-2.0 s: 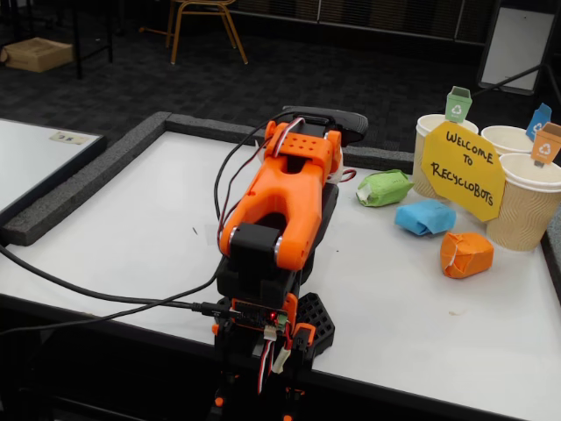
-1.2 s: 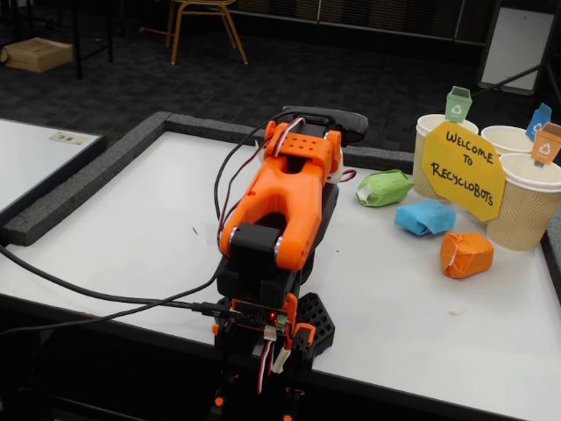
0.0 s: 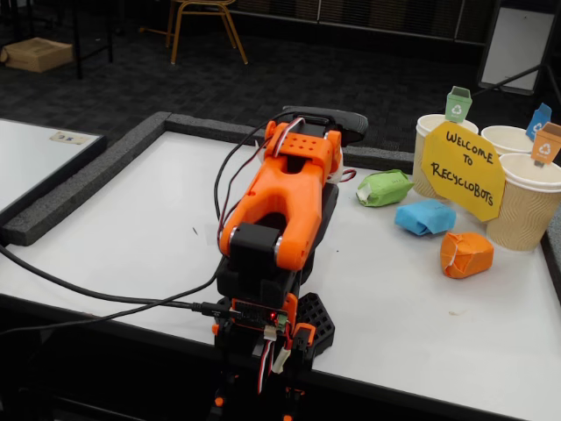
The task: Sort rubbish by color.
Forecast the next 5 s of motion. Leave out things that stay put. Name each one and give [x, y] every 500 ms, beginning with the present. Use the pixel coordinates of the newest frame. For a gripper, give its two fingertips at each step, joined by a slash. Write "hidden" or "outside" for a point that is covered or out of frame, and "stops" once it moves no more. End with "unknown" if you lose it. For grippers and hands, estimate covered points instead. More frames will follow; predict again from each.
gripper: [316, 225]/[316, 225] [316, 225]/[316, 225] [316, 225]/[316, 225] [316, 225]/[316, 225] [316, 225]/[316, 225] [316, 225]/[316, 225] [327, 214]/[328, 210] [365, 144]/[367, 136] [376, 131]/[376, 123] [395, 153]/[390, 145] [446, 189]/[441, 179]

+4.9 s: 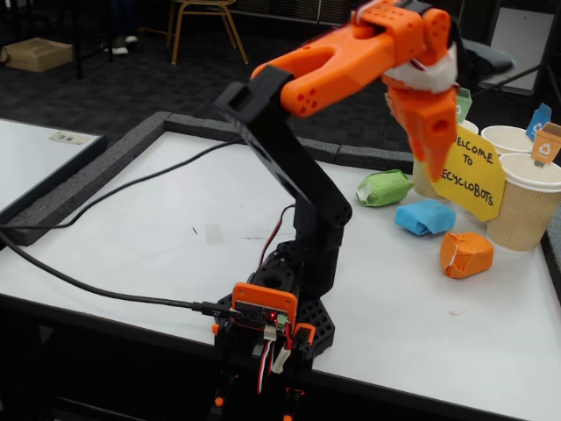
orange paper wad: [466, 255] [466, 255] [466, 255] [466, 254] [475, 240] [498, 206] [523, 151] [550, 114] [553, 131] [540, 159] [536, 164]
gripper: [434, 183]/[429, 174] [489, 222]/[483, 210] [473, 259]/[467, 247] [480, 258]/[473, 244] [465, 273]/[461, 264] [492, 233]/[490, 230] [520, 158]/[517, 154] outside outside outside/[549, 126] [553, 141]/[546, 136]

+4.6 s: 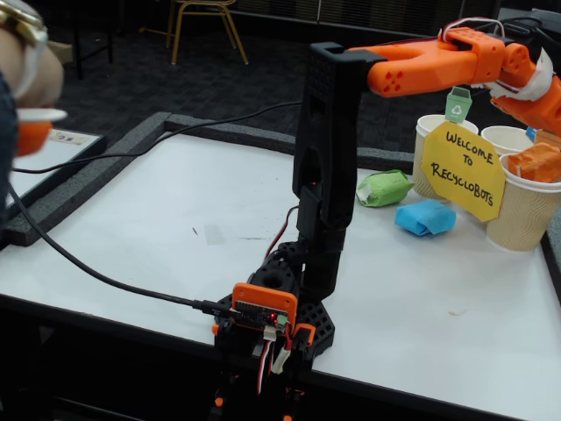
blue paper wad: [425, 218] [425, 218] [425, 218] [425, 218] [425, 218] [425, 217] [426, 217] [426, 216] [420, 218] [411, 220] [402, 223]
gripper: outside/[549, 126] [545, 126]/[543, 125] [450, 80]/[450, 80] [414, 116]/[414, 116] [433, 146]/[433, 146] [424, 185]/[424, 185] [434, 192]/[434, 192] [437, 200]/[437, 200] [430, 207]/[430, 207] [419, 208]/[419, 208] [431, 148]/[431, 148]

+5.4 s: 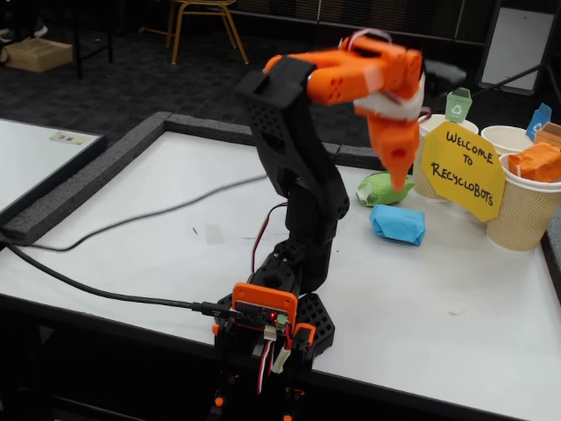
blue paper wad: [398, 225] [398, 225] [398, 225] [408, 224] [415, 153] [432, 106] [476, 93] [502, 85] [515, 80] hidden hidden
gripper: [398, 190]/[398, 190] [410, 206]/[410, 205] [399, 234]/[400, 217] [413, 234]/[413, 229] [425, 169]/[425, 165] [436, 112]/[432, 108] [487, 96]/[483, 93] [529, 82]/[525, 79] [533, 80]/[517, 69] [533, 100]/[521, 91] [490, 110]/[490, 110]

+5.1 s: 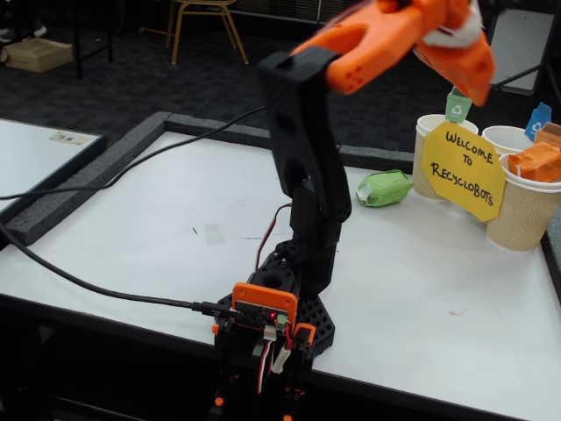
green paper wad: [384, 189] [384, 189] [384, 189] [384, 189] [384, 189] [384, 189] [384, 189] [384, 189] [385, 188] [390, 187] [398, 133]
gripper: [477, 101]/[477, 101] [437, 68]/[437, 68] [422, 58]/[422, 58] [406, 67]/[406, 67] [398, 110]/[398, 110] [386, 131]/[385, 131] [386, 162]/[386, 162] [404, 183]/[400, 175] [395, 201]/[386, 183] [393, 201]/[391, 197] [397, 149]/[395, 145]

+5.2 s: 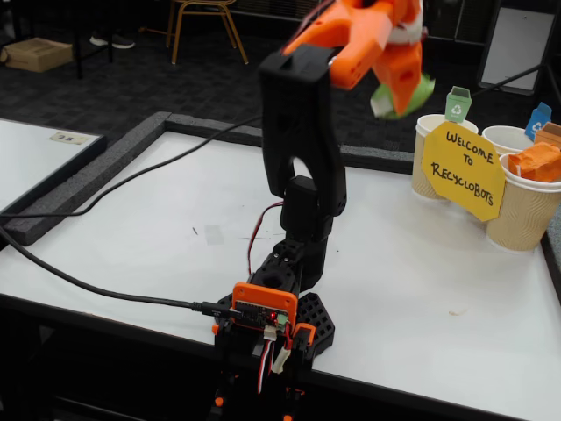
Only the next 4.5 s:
green paper wad: [402, 96] [425, 85] [448, 73] [465, 68] [460, 86] [454, 104] [450, 118] stops
gripper: [402, 108]/[400, 104] [428, 70]/[424, 65] [461, 45]/[456, 42] [478, 84]/[473, 81] [479, 89]/[459, 77] [463, 93]/[463, 93] [413, 66]/[413, 66] [370, 70]/[370, 70] [341, 167]/[341, 167] [319, 214]/[320, 214]

